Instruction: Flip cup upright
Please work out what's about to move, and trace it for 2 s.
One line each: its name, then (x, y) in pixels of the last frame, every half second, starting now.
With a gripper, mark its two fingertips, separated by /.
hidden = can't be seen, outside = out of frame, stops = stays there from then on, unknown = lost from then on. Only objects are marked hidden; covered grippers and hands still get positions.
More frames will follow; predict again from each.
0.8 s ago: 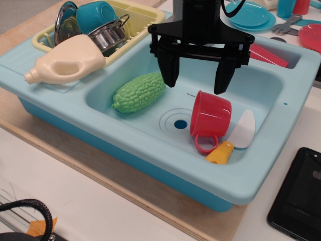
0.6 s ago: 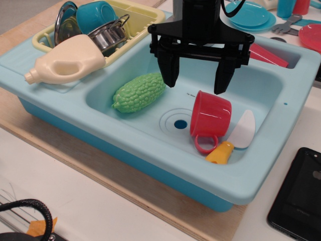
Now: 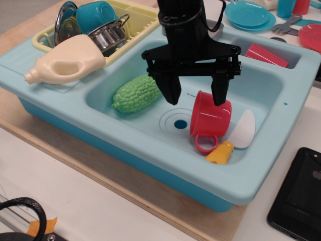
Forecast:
red cup with handle: (210, 118) (208, 118) (198, 114) (187, 110) (177, 105)
black robot gripper: (174, 104)/(219, 105) (182, 111)/(222, 108) (186, 111)/(215, 110) (190, 111)/(209, 112) (194, 111)/(202, 114)

